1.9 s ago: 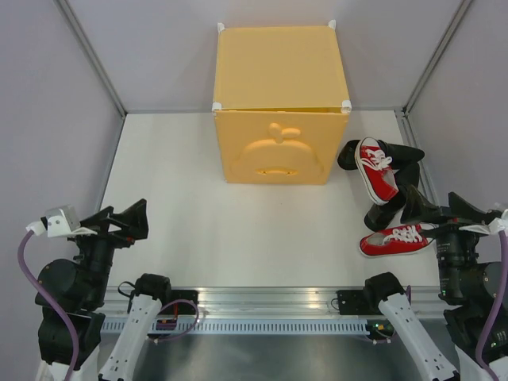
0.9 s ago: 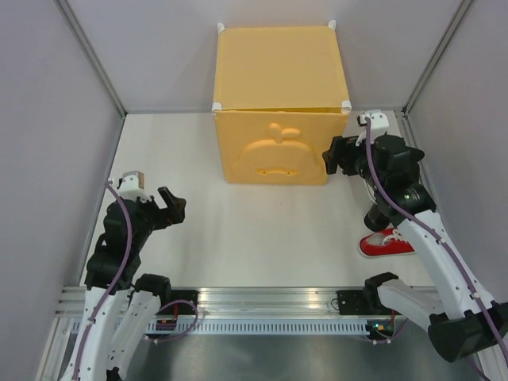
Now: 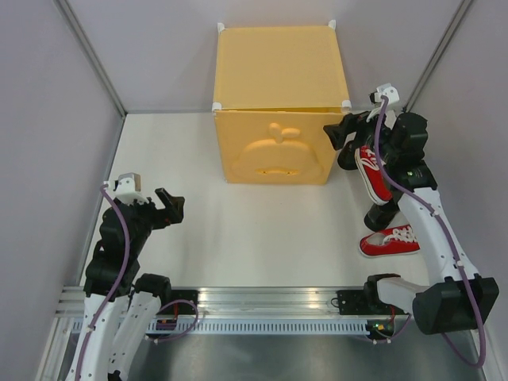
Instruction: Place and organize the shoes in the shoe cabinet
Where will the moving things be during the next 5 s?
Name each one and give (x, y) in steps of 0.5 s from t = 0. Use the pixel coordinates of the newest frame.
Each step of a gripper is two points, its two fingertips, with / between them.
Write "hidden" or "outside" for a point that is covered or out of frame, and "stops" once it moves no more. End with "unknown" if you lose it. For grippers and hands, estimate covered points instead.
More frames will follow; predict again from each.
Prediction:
yellow cabinet door: (279, 147) (278, 153) (275, 164) (266, 177) (252, 187) (227, 195) (199, 201) (187, 189) (172, 177) (158, 156) (157, 154)
robot's left gripper: (155, 202)/(182, 197) (155, 202)/(182, 197) (155, 202)/(182, 197) (154, 202)/(182, 197) (139, 197)/(168, 192) (125, 197)/(154, 196) (158, 198)/(180, 205) (161, 201)/(182, 209) (161, 190)/(187, 183) (152, 185)/(180, 175) (152, 179)/(179, 170)
robot's right gripper: (326, 127)/(350, 117) (321, 132)/(343, 120) (319, 156)/(338, 141) (313, 194)/(319, 170) (283, 218)/(284, 196) (237, 252)/(234, 226) (204, 229)/(213, 205) (189, 211)/(203, 193) (221, 187)/(246, 173) (308, 171)/(339, 170) (364, 170)/(392, 178)

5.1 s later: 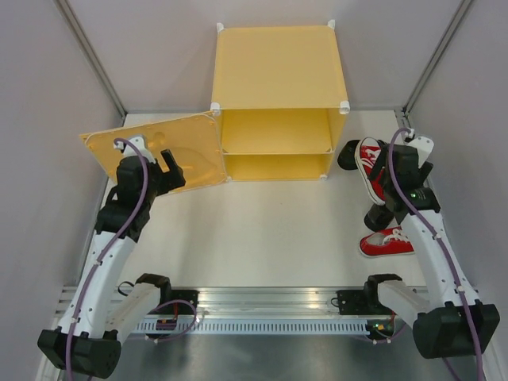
yellow cabinet door: (157, 153) (160, 163) stops
red sneaker: (376, 171) (376, 171) (375, 171) (375, 173) (384, 190) (347, 217) (319, 232) (319, 232) (320, 234) (321, 236) (323, 238)
robot's right gripper: (379, 171)/(405, 181) (394, 181)/(406, 188) (383, 184)/(393, 190) (388, 187)/(388, 187) (399, 182)/(399, 182) (363, 208)/(363, 208) (327, 235)/(332, 236) (318, 237)/(328, 237) (317, 252)/(329, 252) (314, 261)/(324, 261) (314, 269)/(323, 268)

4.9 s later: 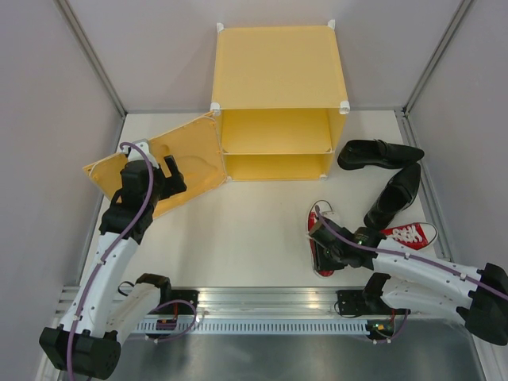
red sneaker: (322, 238) (325, 239) (304, 210) (283, 180) (269, 137) (257, 129) hidden (252, 128) stops
robot's right gripper: (314, 268)/(323, 267) (314, 269)/(314, 269) (307, 246)/(307, 246) (281, 217)/(281, 217) (267, 168)/(267, 168) (252, 154)/(252, 154) (246, 144)/(247, 144) (242, 144)/(253, 136) (248, 152)/(272, 140) (243, 158)/(270, 151) (240, 153)/(267, 149)

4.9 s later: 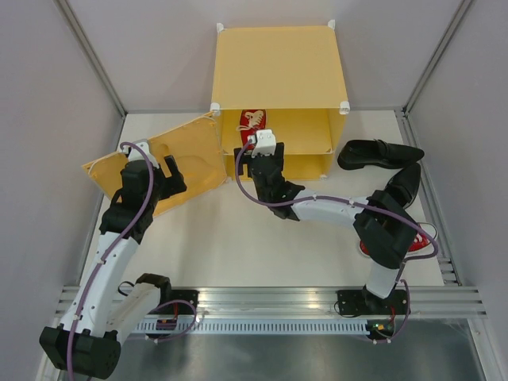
red sneaker: (252, 128) (252, 127) (252, 123) (252, 118) (252, 114) stops
robot's right gripper: (241, 154)/(268, 150) (246, 150)/(264, 148) (246, 144)/(264, 142) (243, 137)/(261, 135) (244, 132)/(261, 132) (243, 133)/(267, 132) (246, 151)/(273, 148) (288, 187)/(316, 187) (339, 214)/(366, 225) (356, 227)/(376, 243) (365, 237)/(366, 238)

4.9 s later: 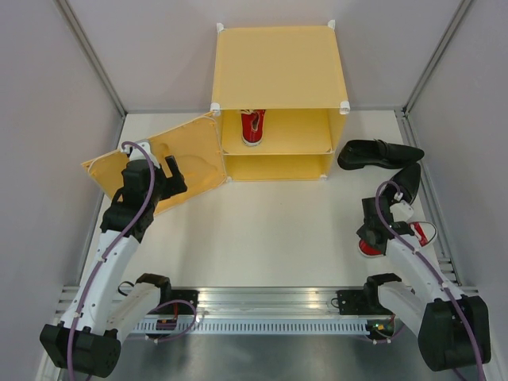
yellow cabinet door: (161, 164) (161, 164) (161, 164) (161, 164) (161, 164) (161, 164) (162, 162) (161, 159) (159, 156) (159, 153) (158, 152)
red sneaker: (398, 240) (403, 224) (387, 210) (349, 220) (313, 199) (292, 155) (284, 133) (281, 127) (281, 130) stops
robot's left gripper: (154, 184)/(181, 177) (154, 184)/(181, 177) (154, 184)/(181, 177) (155, 184)/(183, 177) (158, 175)/(186, 167) stops
robot's right gripper: (363, 235)/(367, 239) (369, 224)/(369, 224) (364, 204)/(364, 204) (334, 239)/(334, 239) (305, 230)/(305, 230) (285, 178)/(285, 178) (272, 152)/(272, 152) (271, 146)/(276, 142) (268, 149)/(287, 138) (276, 146)/(303, 137) (273, 156)/(299, 152)

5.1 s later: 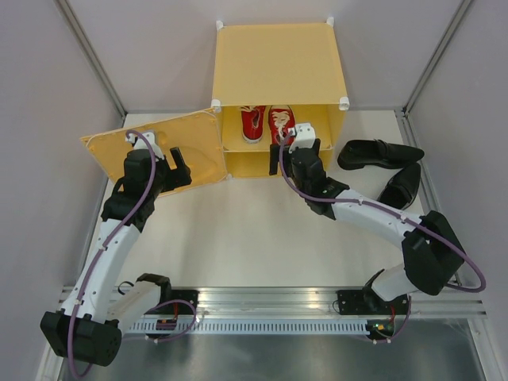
red sneaker: (282, 132) (282, 132) (282, 128) (282, 121) (282, 115) (283, 112) stops
robot's right gripper: (272, 156)/(299, 152) (275, 153)/(293, 151) (275, 146)/(293, 145) (272, 141)/(290, 141) (272, 135)/(289, 136) (276, 132)/(293, 132) (276, 133)/(293, 133) (276, 133)/(293, 132) (276, 136)/(300, 135) (276, 139)/(301, 137) (286, 142)/(314, 140)

